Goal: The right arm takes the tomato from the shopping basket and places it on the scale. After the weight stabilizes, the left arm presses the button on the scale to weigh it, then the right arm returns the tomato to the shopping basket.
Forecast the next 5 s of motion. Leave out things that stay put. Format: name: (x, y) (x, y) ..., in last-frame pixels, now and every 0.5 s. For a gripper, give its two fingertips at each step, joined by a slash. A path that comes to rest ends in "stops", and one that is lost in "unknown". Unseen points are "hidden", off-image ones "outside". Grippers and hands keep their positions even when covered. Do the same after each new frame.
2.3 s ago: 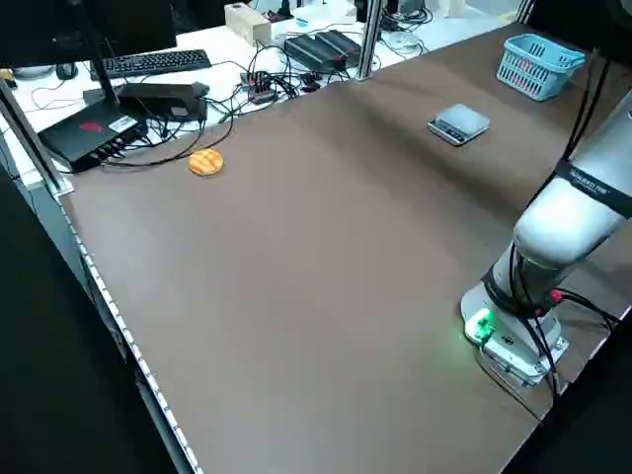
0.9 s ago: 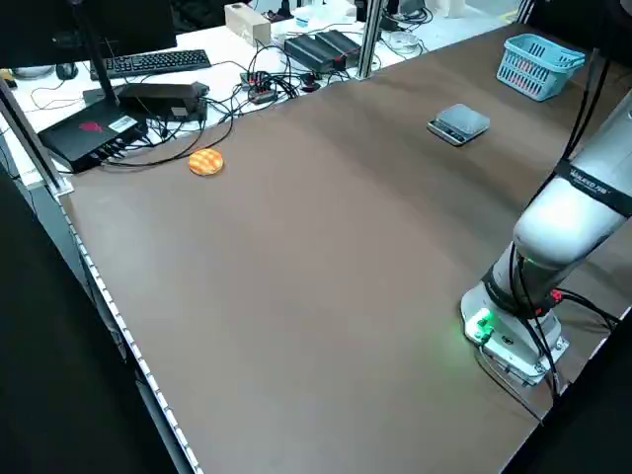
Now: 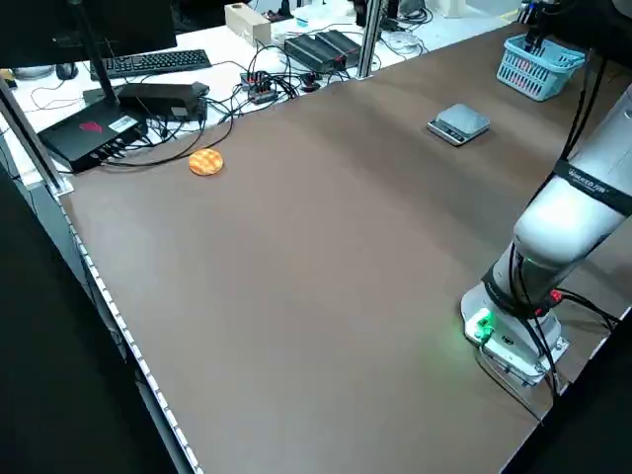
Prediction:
red-orange tomato: hidden hidden hidden hidden hidden hidden (528, 32) (507, 48) (494, 70) (480, 92) (474, 102)
left gripper: (359, 21)/(393, 17) (360, 25)/(397, 23) (361, 29)/(400, 29) (362, 32)/(403, 34) (363, 31)/(402, 35) (365, 29)/(402, 37) (368, 31)/(402, 40) (373, 35)/(403, 44) (374, 38)/(403, 47) stops
right gripper: (525, 52)/(537, 56) (525, 56)/(538, 60) (525, 59)/(538, 64) (526, 59)/(538, 64) (527, 46)/(538, 51) (529, 32)/(537, 38) (521, 29)/(528, 35) (503, 44)/(509, 50) (491, 65)/(497, 72) (479, 87)/(485, 93) (473, 96)/(479, 102)

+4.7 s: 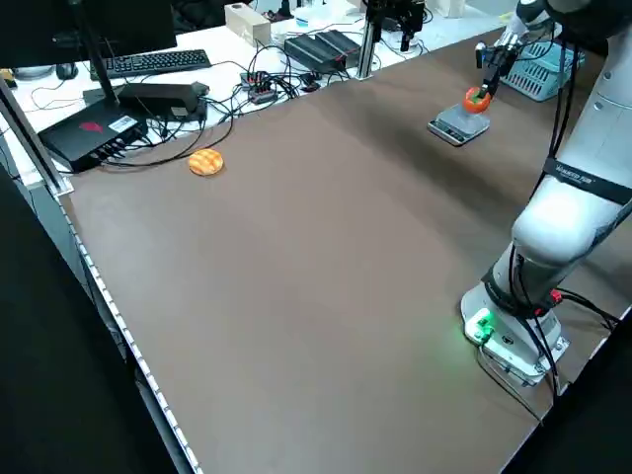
left gripper: (376, 41)/(404, 51) (376, 42)/(404, 51) (376, 43)/(405, 51) (379, 45)/(406, 53) (382, 47)/(408, 54) (387, 50)/(410, 56) (399, 56)/(414, 60) (416, 75)/(425, 77) (433, 94)/(436, 94) (445, 108)/(448, 108) (448, 117)/(451, 117)
right gripper: (475, 94)/(481, 100) (472, 98)/(478, 104) (469, 102)/(476, 108) (472, 98)/(478, 104) (474, 95)/(480, 100) (477, 89)/(482, 94) (480, 74)/(484, 79) outside outside outside outside

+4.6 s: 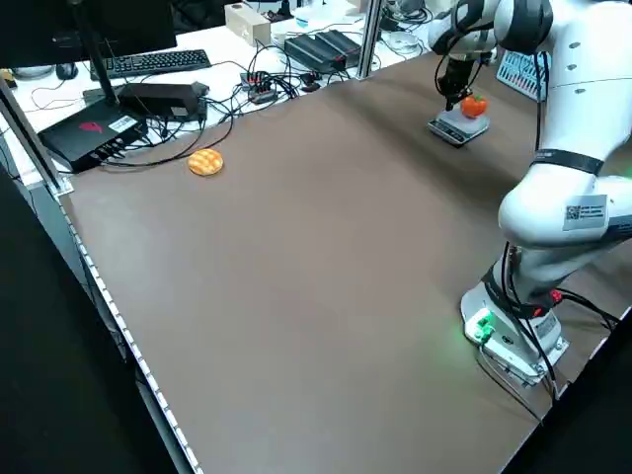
left gripper: (447, 111)/(450, 111) (448, 119)/(451, 119) (448, 127)/(451, 127) (448, 132)/(451, 132) (449, 132)/(452, 132) (449, 132)/(452, 132) (448, 128)/(451, 128) (444, 116)/(447, 116) (431, 100)/(435, 100) (392, 69)/(401, 73) (368, 64)/(395, 67)

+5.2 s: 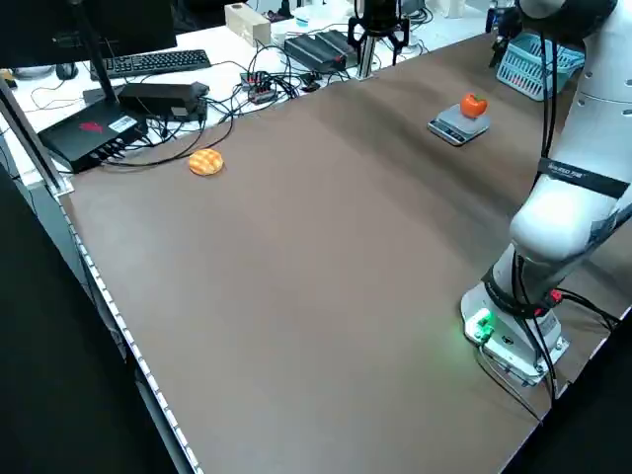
red-orange tomato: (474, 105) (474, 105) (474, 105) (474, 105) (473, 106) (472, 107) (472, 107) (478, 96) (501, 69) (523, 43) (533, 35)
left gripper: (359, 63)/(394, 65) (340, 53)/(381, 50) (338, 47)/(377, 43) (344, 44)/(379, 40) (349, 35)/(382, 31) (354, 27)/(385, 21) (358, 22)/(387, 17) (359, 24)/(389, 18) (360, 26)/(390, 20) stops
right gripper: (490, 64)/(494, 68) (478, 85)/(483, 89) (474, 94)/(481, 99) (475, 98)/(484, 103) (474, 99)/(483, 103) (473, 99)/(482, 104) (473, 99)/(481, 104) (479, 88)/(487, 93) (499, 61)/(507, 67) (520, 34)/(528, 41) (528, 27)/(536, 34)

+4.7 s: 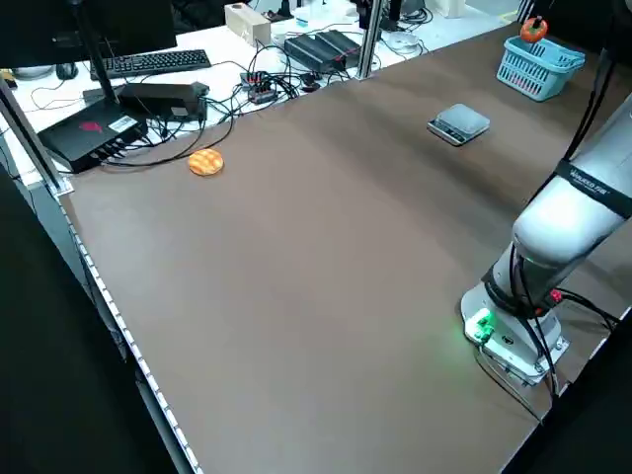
red-orange tomato: (533, 31) (533, 38) (533, 46) (534, 53) (534, 58) (534, 60) hidden hidden hidden hidden hidden
right gripper: (529, 22)/(537, 29) (528, 32)/(535, 38) (526, 42)/(533, 48) (526, 49)/(534, 54) (527, 53)/(537, 57) (527, 54)/(538, 58) (526, 54)/(539, 58) outside outside outside outside

